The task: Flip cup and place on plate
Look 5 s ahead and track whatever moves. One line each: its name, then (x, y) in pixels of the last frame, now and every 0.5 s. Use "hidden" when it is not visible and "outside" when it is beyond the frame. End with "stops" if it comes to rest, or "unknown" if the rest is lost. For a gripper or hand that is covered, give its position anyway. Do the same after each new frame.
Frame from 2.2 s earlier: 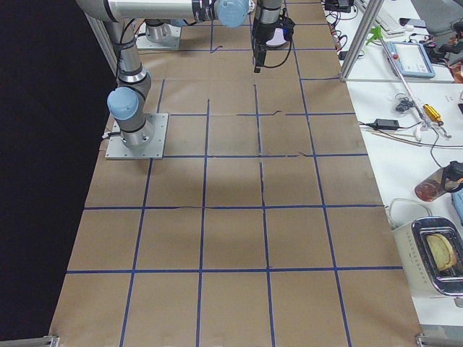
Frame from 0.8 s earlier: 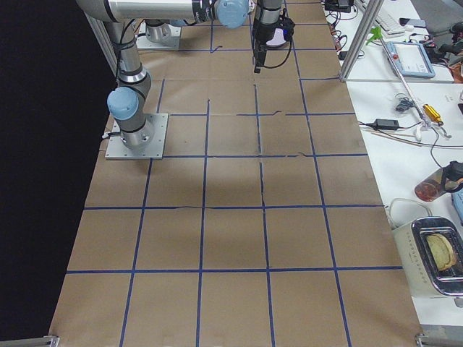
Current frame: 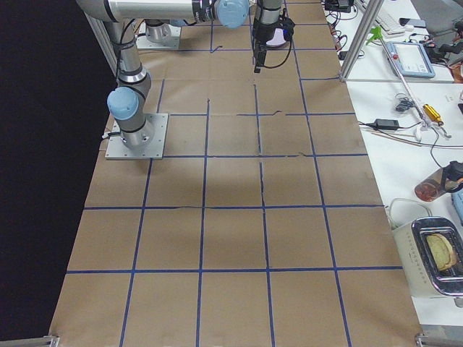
white cup: (250, 1) hidden hidden hidden hidden (276, 33) stops

